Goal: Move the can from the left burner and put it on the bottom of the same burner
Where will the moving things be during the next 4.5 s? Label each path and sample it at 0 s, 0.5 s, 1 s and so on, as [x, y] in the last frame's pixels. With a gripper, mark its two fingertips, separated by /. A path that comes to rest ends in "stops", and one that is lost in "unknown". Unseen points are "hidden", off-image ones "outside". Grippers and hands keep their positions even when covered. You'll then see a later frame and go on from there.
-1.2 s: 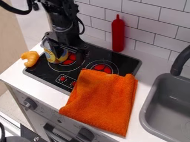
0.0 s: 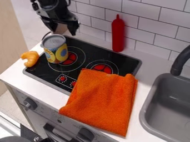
yellow and blue can: [55, 49] [55, 49] [55, 49] [53, 51] [51, 53] [52, 56] [53, 59] [51, 62] [50, 65] [50, 65]
black robot gripper: [53, 31]/[73, 35] [46, 26]/[66, 29] [44, 31]/[63, 32] [42, 35]/[62, 36] [40, 40]/[60, 39] [41, 44]/[62, 42] [42, 46]/[62, 44] [42, 48]/[63, 46] [41, 50]/[63, 47] [44, 44]/[65, 41]

